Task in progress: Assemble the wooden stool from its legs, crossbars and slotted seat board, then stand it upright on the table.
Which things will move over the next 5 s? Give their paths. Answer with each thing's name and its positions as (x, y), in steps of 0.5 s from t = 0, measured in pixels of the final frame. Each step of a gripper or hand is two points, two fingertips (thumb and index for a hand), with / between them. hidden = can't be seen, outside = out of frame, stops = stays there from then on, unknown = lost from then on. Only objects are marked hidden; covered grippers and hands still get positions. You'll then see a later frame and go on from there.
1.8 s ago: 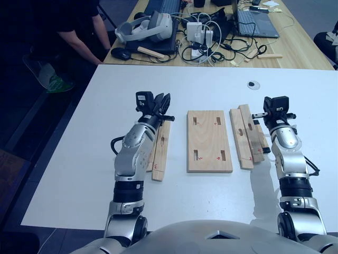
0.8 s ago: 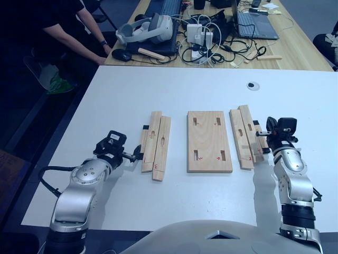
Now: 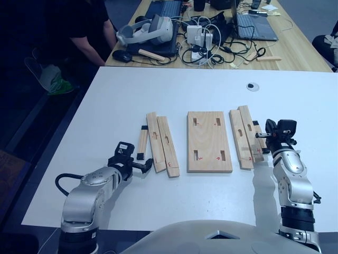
wooden crossbar with black ends: (143, 142) (140, 142) (138, 140) (139, 98) (150, 39) (172, 41) (194, 44) (232, 62) (260, 101) (248, 121) (249, 123)
left gripper: (130, 149)/(152, 159) (130, 149)/(144, 154) (130, 147)/(139, 149) (131, 109)/(140, 112) (139, 53)/(151, 60) (156, 50)/(169, 62) (174, 47)/(188, 63) (152, 58)/(169, 66) (111, 78)/(132, 73) (123, 83)/(143, 77) (126, 85)/(145, 79)
right gripper: (267, 120)/(270, 120) (268, 117)/(270, 117) (269, 104)/(272, 104) (252, 69)/(257, 69) (224, 38)/(231, 37) (223, 27)/(233, 26) (222, 17)/(235, 16) (247, 34)/(261, 34) (272, 84)/(282, 84) (252, 106)/(260, 106) (252, 109)/(260, 108)
hand on the left: outside outside outside (117, 36)/(116, 45) (115, 36)/(108, 52) (115, 36)/(108, 52) (115, 37)/(109, 52) (117, 37)/(110, 51) (127, 28)/(126, 36) (144, 9)/(151, 10) (149, 4)/(156, 1)
hand on the right: outside outside outside (121, 33)/(125, 35) outside outside outside outside outside (139, 7)/(147, 8) (146, 2)/(153, 0)

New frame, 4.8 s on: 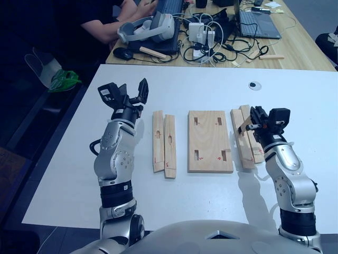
wooden leg marked 2: (242, 139) (243, 140) (239, 141) (238, 141) (237, 141) (235, 132) (232, 130) (232, 130) (232, 130) (239, 129) (239, 129)
wooden crossbar with black ends: (248, 122) (250, 125) (247, 126) (245, 125) (244, 125) (240, 117) (239, 114) (241, 113) (241, 113) (259, 122) (259, 122)
left gripper: (126, 84)/(145, 78) (126, 86)/(146, 80) (127, 86)/(147, 81) (128, 86)/(147, 81) (128, 86)/(148, 81) (130, 88)/(150, 82) (132, 88)/(151, 82) (135, 88)/(154, 82) (135, 88)/(154, 83) (136, 92)/(155, 87) (134, 91)/(153, 86)
right gripper: (252, 107)/(259, 106) (253, 110)/(261, 110) (251, 110)/(259, 109) (249, 109)/(257, 108) (247, 110)/(255, 108) (240, 100)/(247, 98) (237, 88)/(246, 87) (227, 77)/(237, 76) (198, 86)/(206, 83) (236, 114)/(245, 112) (231, 108)/(241, 107)

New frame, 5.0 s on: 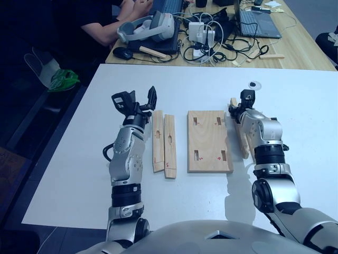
wooden leg marked 2: (239, 129) (236, 128) (234, 127) (231, 127) (230, 126) (230, 120) (231, 106) (218, 92) (205, 86) (197, 78) (178, 60)
wooden crossbar with black ends: (259, 122) (255, 122) (252, 121) (249, 121) (248, 119) (249, 114) (251, 100) (237, 74) (223, 63) (217, 56) (203, 42)
left gripper: (134, 91)/(153, 86) (134, 86)/(153, 80) (135, 81)/(154, 75) (135, 79)/(154, 73) (135, 82)/(154, 77) (135, 84)/(154, 79) (145, 80)/(163, 73) (177, 68)/(193, 58) (176, 72)/(188, 63) (169, 62)/(178, 54) (150, 42)/(157, 34)
right gripper: (231, 108)/(241, 107) (229, 109)/(238, 108) (226, 110)/(236, 109) (224, 110)/(234, 109) (223, 112)/(233, 110) (224, 108)/(233, 107) (225, 96)/(233, 94) (204, 86)/(211, 79) (186, 83)/(190, 74) (192, 102)/(195, 93) (210, 149)/(210, 142)

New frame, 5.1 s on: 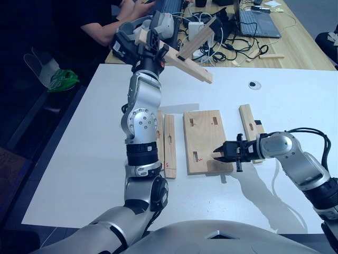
slotted wooden seat board: (207, 142) (198, 138) (195, 137) (193, 137) (191, 137) (192, 133) (193, 129) (195, 125) stops
wooden leg marked 1: (158, 141) (154, 141) (152, 141) (150, 141) (147, 140) (146, 140) stops
wooden leg marked 2: (174, 56) (168, 57) (162, 71) (156, 89) (151, 107) (152, 111) (156, 111) (160, 111) stops
wooden leg marked 3: (170, 147) (168, 147) (166, 146) (163, 145) (161, 144) (159, 143) (157, 142) stops
wooden crossbar with black ends: (200, 39) (194, 43) (188, 61) (183, 83) (177, 105) (181, 112) (186, 115) (192, 118) (189, 120) stops
left gripper: (146, 38)/(153, 30) (140, 37)/(147, 28) (137, 49)/(145, 42) (134, 65)/(144, 59) (132, 81)/(143, 76) (135, 71)/(151, 67) (139, 55)/(161, 52) (144, 39)/(171, 36) (102, 108)/(125, 110) (117, 144)/(138, 154) (121, 148)/(139, 160)
right gripper: (213, 158)/(213, 152) (193, 151)/(194, 147) (201, 145)/(202, 143) (215, 140)/(218, 138) (230, 134)/(233, 133) (235, 131)/(238, 129) (237, 128)/(240, 126) (239, 124)/(242, 123) (241, 126)/(243, 125) (234, 133)/(238, 132) (232, 133)/(236, 132)

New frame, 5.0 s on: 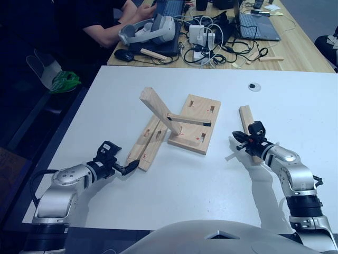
wooden leg marked 1: (145, 138) (142, 134) (136, 128) (153, 97) (176, 60) (199, 23) (201, 6) (264, 37) (266, 91) (255, 107) (250, 106)
wooden leg marked 2: (161, 111) (161, 111) (161, 111) (161, 111) (161, 111) (161, 111) (161, 111) (161, 111) (162, 111) (173, 115) (191, 124)
wooden crossbar with black ends: (189, 120) (189, 120) (189, 120) (189, 120) (189, 120) (189, 120) (189, 120) (189, 120) (191, 121) (200, 121) (217, 117)
left gripper: (121, 148)/(139, 160) (124, 144)/(140, 152) (121, 140)/(135, 145) (135, 108)/(148, 117) (152, 68)/(167, 84) (169, 28)/(185, 52) (156, 4)/(181, 34) (54, 7)/(98, 14) (102, 75)/(130, 72) (147, 107)/(169, 108) (151, 104)/(175, 102)
right gripper: (232, 133)/(236, 132) (234, 127)/(237, 126) (266, 72)/(271, 72) outside outside outside outside (308, 18)/(322, 20) (288, 67)/(299, 69) (275, 84)/(286, 85) (267, 85)/(277, 85)

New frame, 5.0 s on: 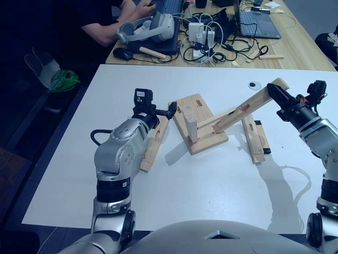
slotted wooden seat board: (198, 124) (194, 125) (190, 126) (187, 127) (183, 125) (182, 125) (179, 123) (176, 123) (178, 120) (182, 118) (182, 127)
wooden leg marked 1: (250, 106) (240, 105) (232, 104) (227, 103) (223, 99) (221, 98) (218, 97) (214, 97) (214, 93) (205, 81) (183, 72)
wooden leg marked 2: (191, 124) (192, 126) (191, 128) (188, 128) (188, 127) (186, 126) (181, 125) (172, 124) (175, 121) (193, 106) (219, 92)
wooden leg marked 3: (155, 142) (154, 142) (153, 142) (153, 142) (154, 141) (154, 141) (154, 141) (153, 141) (153, 141) (151, 145) (147, 157)
wooden crossbar with black ends: (217, 117) (215, 116) (212, 117) (208, 117) (207, 113) (205, 112) (201, 111) (194, 114) (195, 110) (199, 97) (201, 86)
left gripper: (151, 105)/(175, 102) (150, 96)/(175, 94) (150, 90)/(175, 87) (150, 87)/(176, 84) (131, 75)/(158, 70) (94, 56)/(124, 46) (97, 61)/(127, 51) (97, 63)/(126, 52) (72, 64)/(98, 53) (75, 66)/(99, 54) (78, 66)/(102, 55)
right gripper: (268, 85)/(278, 85) (249, 84)/(261, 83) (233, 92)/(247, 88) (230, 82)/(249, 75) (227, 56)/(245, 50) (209, 73)/(219, 68) (222, 6)/(234, 3) (175, 0)/(180, 0) (112, 82)/(115, 79) (155, 92)/(160, 87) (214, 51)/(227, 47)
hand on the left: (148, 3)/(156, 5) (148, 4)/(156, 8) (147, 6)/(156, 11) (146, 6)/(156, 10) (136, 1)/(144, 5) (108, 1)/(114, 3) (81, 0)/(86, 4) (64, 0)/(70, 1) stops

